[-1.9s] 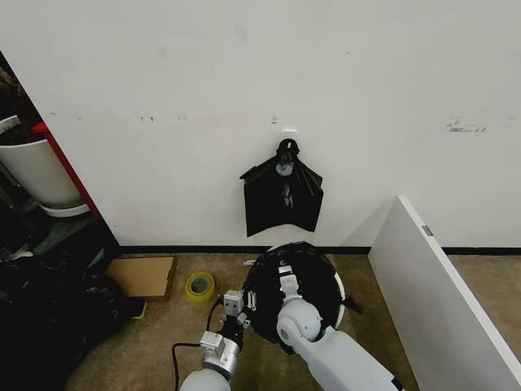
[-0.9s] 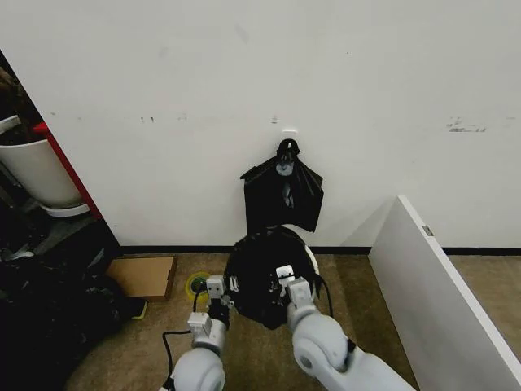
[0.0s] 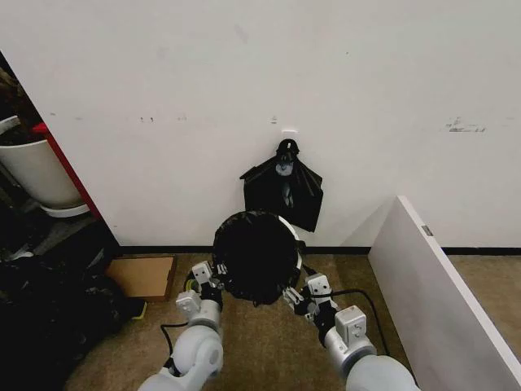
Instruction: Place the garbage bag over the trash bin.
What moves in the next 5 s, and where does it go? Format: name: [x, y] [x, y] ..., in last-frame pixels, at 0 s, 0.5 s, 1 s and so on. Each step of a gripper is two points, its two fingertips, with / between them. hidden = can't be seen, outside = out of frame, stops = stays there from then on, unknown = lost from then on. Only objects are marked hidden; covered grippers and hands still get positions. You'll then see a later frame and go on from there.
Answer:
black garbage bag: [257, 257] [254, 259] [254, 260] [254, 260] [255, 261] [258, 266] [259, 269] [258, 270] [260, 272] stops
round white trash bin: [258, 259] [255, 260] [255, 261] [254, 261] [255, 263] [257, 268] [257, 270] [257, 271] [259, 274] stops
robot's left gripper: [222, 254]/[222, 254] [218, 256]/[219, 256] [220, 257]/[220, 256] [219, 256]/[219, 256] [217, 257]/[217, 257] [221, 262]/[221, 262] [215, 259]/[216, 259] [216, 263]/[216, 263] [221, 266]/[221, 266] stops
robot's right gripper: [303, 268]/[284, 274] [309, 271]/[278, 282] [303, 275]/[287, 280] [294, 279]/[294, 279] [307, 273]/[307, 273] [309, 277]/[309, 277] [316, 274]/[303, 277] [336, 245]/[317, 248] [318, 255]/[303, 257] [313, 256]/[307, 256] [309, 256]/[309, 256]

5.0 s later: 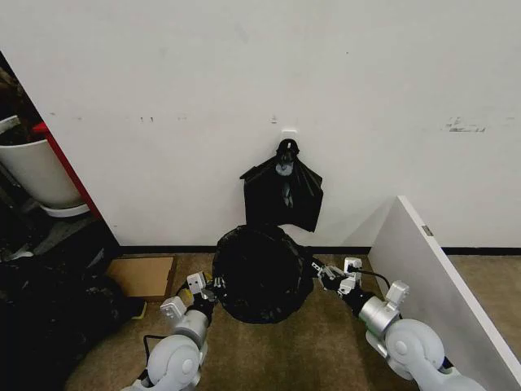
black garbage bag: [264, 275] [265, 276] [265, 275] [266, 283] [268, 291] [260, 295] stops
round white trash bin: [262, 276] [264, 278] [263, 279] [265, 287] [267, 295] [260, 298] stops
robot's left gripper: [224, 268]/[224, 268] [226, 269]/[226, 269] [225, 274]/[225, 273] [229, 287]/[229, 287] [230, 292]/[230, 292] [222, 292]/[228, 289] [213, 293]/[233, 283] [208, 288]/[234, 277] [206, 279]/[233, 271] [198, 258]/[228, 255] [166, 257]/[204, 256]
robot's right gripper: [309, 256]/[309, 256] [311, 258]/[311, 258] [322, 259]/[318, 258] [353, 250]/[335, 246] [352, 253]/[326, 249] [348, 255]/[322, 252] [342, 258]/[316, 255] [341, 258]/[314, 255] [342, 261]/[315, 257] [347, 255]/[319, 252] [367, 247]/[330, 248]

